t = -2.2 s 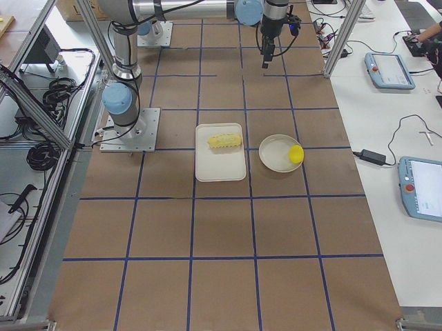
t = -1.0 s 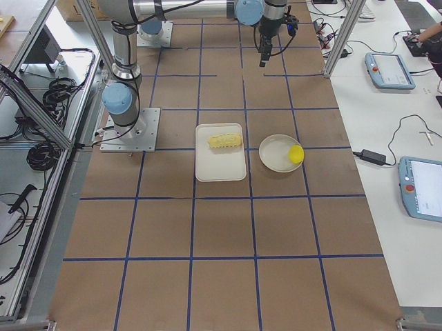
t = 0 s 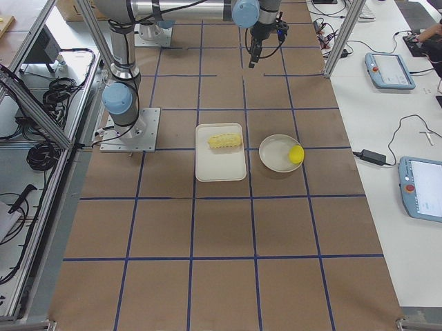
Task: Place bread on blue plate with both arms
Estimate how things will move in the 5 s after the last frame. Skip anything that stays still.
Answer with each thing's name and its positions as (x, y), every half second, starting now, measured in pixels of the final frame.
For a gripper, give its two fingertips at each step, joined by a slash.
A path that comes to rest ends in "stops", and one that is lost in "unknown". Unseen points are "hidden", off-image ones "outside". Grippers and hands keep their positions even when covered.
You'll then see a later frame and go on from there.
robot's left gripper: outside outside outside outside outside outside outside outside outside outside (243, 16)/(243, 17)

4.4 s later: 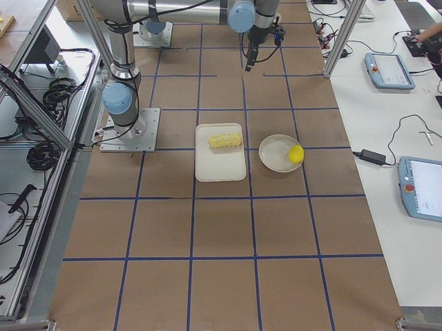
yellow bread: (224, 141) (224, 141) (224, 141) (224, 141) (224, 141) (224, 141) (223, 141) (223, 133) (234, 107) (251, 75) (254, 62)
robot's left gripper: outside (241, 9)/(241, 9) (244, 36)/(244, 37) (245, 51)/(245, 51) (247, 32)/(246, 37) (240, 1)/(238, 10) outside outside outside stops
robot's right gripper: (249, 57)/(248, 70) (248, 58)/(247, 70) (247, 66)/(246, 79) (243, 104)/(244, 119) (239, 124)/(242, 139) (233, 129)/(237, 144) (229, 133)/(232, 146) (226, 137)/(226, 140) (242, 107)/(242, 108) (260, 73)/(260, 75) (259, 63)/(259, 64)

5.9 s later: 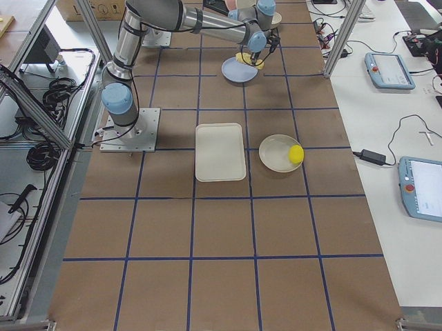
yellow bread: (250, 61) (253, 64) (254, 66) stops
robot's right gripper: (255, 62)/(254, 63) (259, 64)/(256, 69) (267, 59)/(262, 71) (271, 66)/(270, 79) (259, 73)/(262, 87) (248, 77)/(248, 91) stops

